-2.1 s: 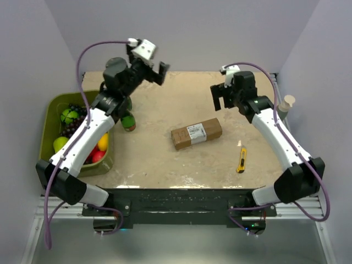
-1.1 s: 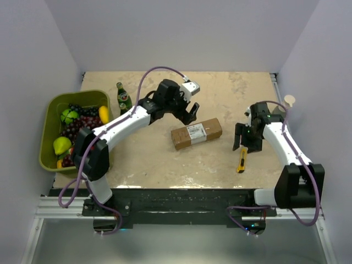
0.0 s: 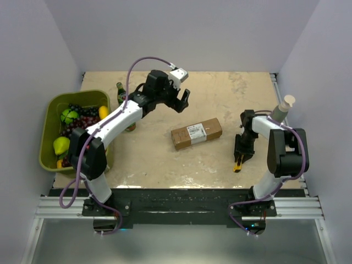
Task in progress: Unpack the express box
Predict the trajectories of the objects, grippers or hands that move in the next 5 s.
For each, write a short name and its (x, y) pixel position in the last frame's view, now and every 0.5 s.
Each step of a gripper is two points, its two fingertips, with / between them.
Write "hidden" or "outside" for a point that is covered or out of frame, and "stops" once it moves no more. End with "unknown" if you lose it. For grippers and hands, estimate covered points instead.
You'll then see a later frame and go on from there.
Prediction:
yellow utility knife: (240, 159) (237, 150) (218, 114) (208, 103) (206, 100) (203, 99) (195, 100) (190, 105) (189, 105) (188, 107) (192, 105)
robot's left gripper: (174, 94)/(187, 104) (176, 91)/(189, 103) (188, 74)/(194, 91) (198, 88)/(201, 99) (203, 87)/(205, 93) (205, 91)/(205, 91) (189, 90)/(189, 90) (188, 96)/(188, 97) (187, 96)/(187, 96) (187, 97)/(186, 98) (187, 94)/(187, 94)
robot's right gripper: (236, 161)/(242, 162) (234, 152)/(237, 152) (216, 111)/(220, 109) (207, 103)/(210, 100) (204, 103)/(207, 99) (205, 101)/(208, 98) (196, 108)/(209, 91) (198, 107)/(203, 101) (191, 111)/(195, 102) (186, 110)/(190, 105) (183, 110)/(184, 108)

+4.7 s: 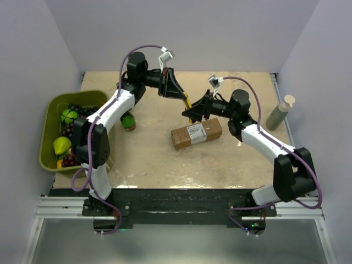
yellow utility knife: (188, 107) (193, 104) (198, 101) (203, 109) (206, 111) (204, 114) (201, 111) (202, 111) (202, 109) stops
robot's left gripper: (187, 97)/(187, 97) (186, 93)/(186, 94) (169, 77)/(173, 93) (189, 94)/(187, 113) (198, 107)/(198, 110) (196, 111)/(196, 112) (193, 110)/(193, 111) (194, 111)/(194, 111) (195, 109)/(195, 109) stops
robot's right gripper: (183, 113)/(185, 109) (183, 109)/(184, 108) (197, 108)/(198, 106) (203, 116)/(204, 113) (203, 117)/(204, 115) (207, 120)/(211, 107) (212, 120)/(216, 110) (207, 114)/(211, 106) (208, 112)/(214, 106) (211, 110)/(218, 104) (211, 109)/(218, 103)

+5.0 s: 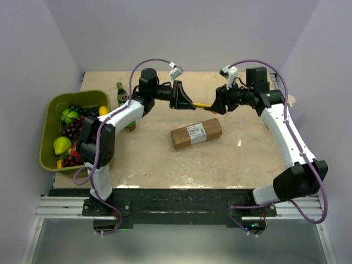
robot's right gripper: (211, 109)/(218, 103) (209, 107)/(216, 102) (198, 107)/(204, 101) (206, 109)/(212, 97) (208, 116)/(212, 106) (210, 115)/(213, 108) (209, 114)/(210, 112) (206, 115)/(208, 113) (204, 112)/(206, 111) (202, 111)/(204, 109) (202, 109)/(204, 107)

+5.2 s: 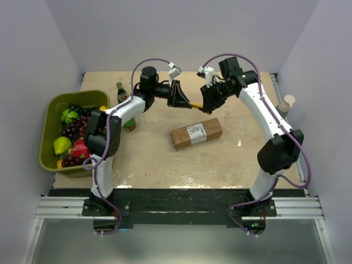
yellow utility knife: (199, 107) (200, 105) (201, 107) (207, 114) (207, 117) (205, 118) (203, 119) (204, 116) (204, 113) stops
robot's left gripper: (194, 107)/(194, 107) (195, 104)/(195, 104) (197, 106)/(197, 106) (202, 113)/(202, 113) (200, 111)/(200, 111) (196, 116)/(196, 117) (196, 117)/(195, 118) (197, 114)/(197, 114) (197, 113)/(197, 113) stops
robot's right gripper: (202, 110)/(204, 108) (202, 108)/(204, 105) (195, 107)/(197, 105) (192, 109)/(198, 99) (206, 119)/(209, 105) (217, 125)/(220, 112) (216, 126)/(218, 113) (213, 122)/(217, 111) (211, 120)/(217, 110) (204, 117)/(209, 108) (206, 117)/(212, 105)

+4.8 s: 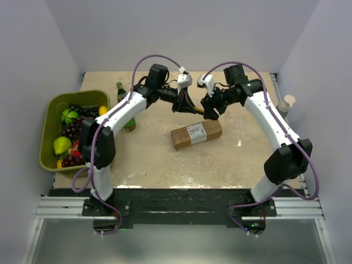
robot's right gripper: (205, 117)/(209, 108) (205, 110)/(214, 96) (205, 114)/(214, 102) (206, 114)/(215, 102) (208, 111)/(218, 100) (208, 111)/(220, 99) (204, 120)/(209, 105) (199, 117)/(202, 107) (198, 117)/(200, 110) stops

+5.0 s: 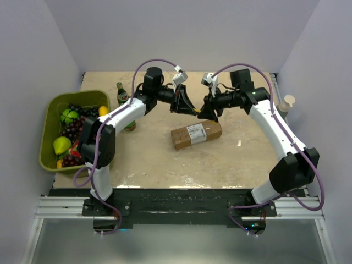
yellow utility knife: (205, 115) (205, 115) (206, 115) (206, 115) (208, 117) (209, 119) (208, 117) (221, 111) (233, 124) (231, 125) (230, 111)
robot's left gripper: (197, 113)/(197, 113) (197, 113)/(197, 113) (198, 113)/(198, 114) (199, 111)/(198, 114) (199, 112)/(198, 114) (200, 116)/(200, 116) (197, 113)/(197, 113) (197, 104)/(195, 113) (167, 109)/(176, 117) (166, 118)/(173, 126) (175, 148)/(179, 159)
robot's right gripper: (199, 116)/(201, 110) (199, 116)/(202, 109) (199, 115)/(201, 109) (200, 113)/(200, 113) (202, 116)/(202, 115) (201, 120)/(204, 113) (200, 118)/(201, 114) (210, 111)/(211, 110) (230, 124)/(232, 124) (228, 124)/(230, 125) (225, 108)/(227, 108)

